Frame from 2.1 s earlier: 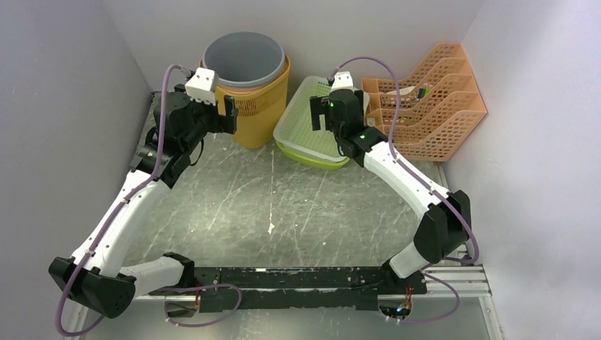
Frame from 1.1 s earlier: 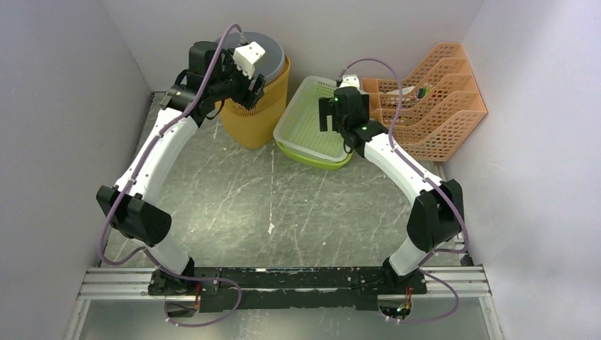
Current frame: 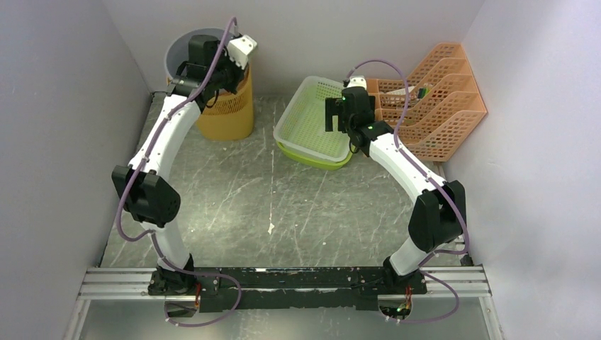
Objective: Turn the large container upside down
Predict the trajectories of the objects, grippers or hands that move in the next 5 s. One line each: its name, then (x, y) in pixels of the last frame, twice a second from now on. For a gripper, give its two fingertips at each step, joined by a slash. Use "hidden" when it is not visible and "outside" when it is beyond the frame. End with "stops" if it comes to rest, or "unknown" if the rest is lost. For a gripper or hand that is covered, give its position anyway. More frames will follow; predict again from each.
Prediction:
large grey bucket: (212, 78) (210, 77) (179, 48) (162, 31) (215, 89) (278, 170) (298, 200) (314, 217) (312, 210) (301, 193) (296, 199)
robot's left gripper: (245, 76)/(246, 77) (241, 67)/(241, 67) (205, 35)/(206, 35) (152, 15)/(153, 15) (209, 93)/(210, 94) (249, 156)/(249, 156) (260, 179)/(260, 179) (276, 189)/(276, 189) (272, 184)/(272, 183) (249, 178)/(249, 178) (251, 192)/(251, 190)
robot's right gripper: (331, 120)/(360, 119) (331, 122)/(360, 120) (333, 130)/(360, 128) (340, 125)/(368, 127) (352, 112)/(380, 117) (358, 103)/(386, 110) (357, 106)/(384, 113) (357, 106)/(385, 113) (359, 107)/(386, 114) (355, 112)/(382, 119) (352, 120)/(378, 125)

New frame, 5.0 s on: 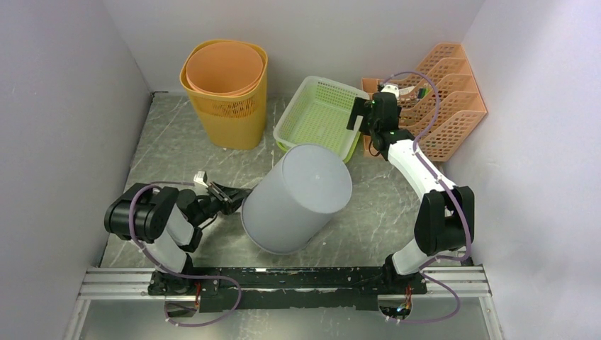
large grey bucket: (296, 199) (291, 209) (286, 205) (273, 206) (277, 210) (299, 204) (340, 186) (372, 177) (371, 178) (380, 179) (422, 186)
robot's left gripper: (252, 193)/(252, 191) (253, 202)/(255, 195) (253, 190)/(258, 182) (225, 181)/(242, 172) (228, 209)/(235, 206) (249, 234)/(255, 231) (303, 218)/(310, 217) (330, 210)/(338, 213) (300, 190)/(314, 194) (330, 175)/(343, 179) (377, 169)/(389, 175)
robot's right gripper: (352, 120)/(378, 125) (351, 119)/(377, 124) (351, 119)/(377, 124) (350, 118)/(377, 123) (350, 115)/(376, 120) (349, 111)/(376, 116) (353, 84)/(381, 89) (361, 80)/(390, 85) (357, 87)/(386, 92) (361, 87)/(391, 92) (371, 83)/(402, 90)

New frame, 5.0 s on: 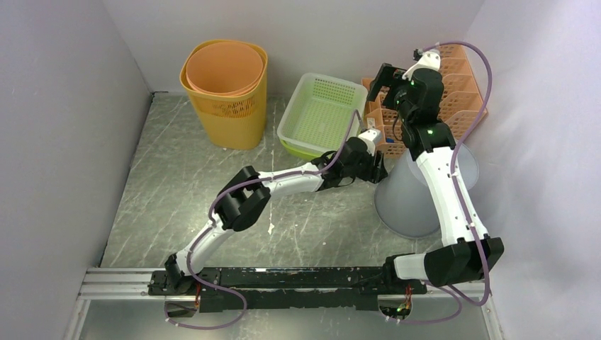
large grey bucket: (425, 187) (425, 188) (425, 188) (435, 184) (441, 182) stops
robot's left gripper: (377, 170)/(389, 176) (336, 177)/(353, 188) (360, 191)/(375, 207) (386, 176)/(402, 190) (364, 183)/(380, 200) (296, 90)/(319, 106) (243, 61)/(268, 73) (235, 59)/(259, 68) (233, 56)/(257, 58) (247, 63)/(268, 61) (227, 80)/(252, 78)
robot's right gripper: (372, 83)/(403, 90) (371, 85)/(401, 92) (372, 87)/(402, 94) (379, 84)/(409, 93) (382, 84)/(412, 93) (370, 94)/(399, 102) (368, 98)/(397, 105) (369, 98)/(397, 106) (368, 100)/(397, 107) (368, 103)/(396, 110) (366, 104)/(393, 111)

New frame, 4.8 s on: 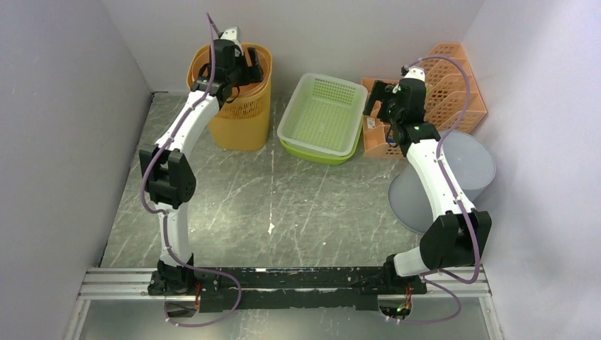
orange bucket: (232, 86) (232, 87) (232, 90) (242, 94) (237, 94) (237, 94) (237, 94) (236, 94) (232, 92) (220, 84) (174, 71)
yellow mesh basket: (232, 96) (232, 96) (232, 100) (240, 103) (238, 103) (238, 103) (238, 103) (237, 103) (231, 102) (221, 97) (207, 105)
robot's left gripper: (243, 74)/(265, 71) (207, 84)/(234, 84) (193, 92)/(221, 95) (207, 65)/(236, 68) (262, 68)/(288, 71) (263, 73)/(289, 75) (258, 69)/(285, 69) (251, 71)/(276, 69) (259, 70)/(273, 69) (257, 67)/(257, 67) (220, 32)/(220, 32)

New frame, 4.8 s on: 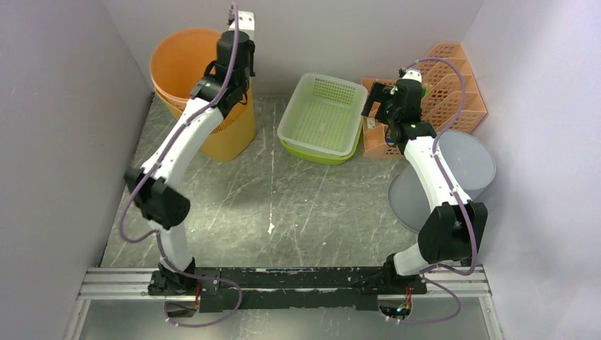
orange bucket: (198, 79) (127, 55) (189, 62) (266, 129) (297, 169) (307, 187) (311, 183) (310, 181) (304, 180) (303, 176) (313, 175)
robot's left gripper: (240, 55)/(240, 55) (192, 18)/(193, 18) (211, 55)/(212, 55) (289, 127)/(289, 127) (318, 183)/(318, 183) (313, 183)/(313, 183) (304, 177)/(304, 177) (276, 167)/(276, 167) (264, 176)/(264, 176) (261, 176)/(262, 176) (268, 192)/(272, 191)

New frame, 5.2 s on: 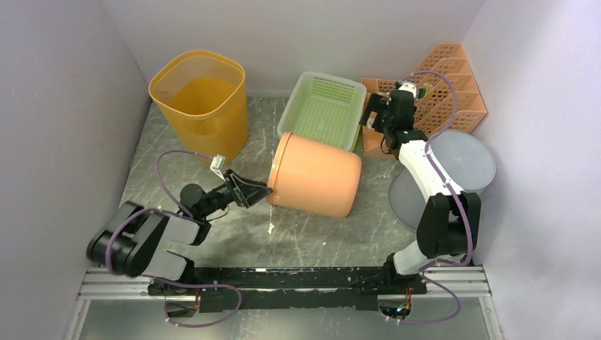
orange bucket: (315, 175) (315, 175) (315, 174) (317, 172) (325, 183) (341, 193) (323, 179) (347, 178) (342, 185) (315, 176) (306, 175)
robot's left gripper: (266, 184)/(271, 189) (259, 161)/(272, 175) (274, 167)/(283, 181) (292, 182)/(292, 183) (301, 196)/(301, 196) (320, 197)/(319, 197) (294, 190)/(294, 190) (324, 181)/(324, 181) (325, 190)/(325, 190) (285, 179)/(285, 179) (294, 173)/(293, 173)
robot's right gripper: (365, 115)/(390, 123) (362, 118)/(387, 127) (362, 116)/(387, 124) (363, 116)/(389, 124) (366, 116)/(391, 124) (368, 114)/(394, 123) (368, 114)/(394, 123) (372, 114)/(398, 123) (377, 110)/(402, 119) (381, 95)/(407, 105) (380, 96)/(407, 106)

